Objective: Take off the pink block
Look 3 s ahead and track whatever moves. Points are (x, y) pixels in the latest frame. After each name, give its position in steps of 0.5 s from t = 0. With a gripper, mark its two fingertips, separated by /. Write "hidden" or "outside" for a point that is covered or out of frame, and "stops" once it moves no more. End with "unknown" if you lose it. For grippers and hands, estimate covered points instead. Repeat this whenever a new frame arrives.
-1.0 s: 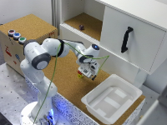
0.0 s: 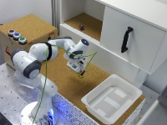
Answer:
pink block: (80, 72) hidden hidden hidden hidden hidden (72, 70)
gripper: (72, 67)/(72, 67) (78, 70)/(78, 70) (83, 72)/(83, 72) (82, 70)/(82, 70) (73, 66)/(73, 66) (71, 65)/(71, 65) (74, 67)/(69, 64)

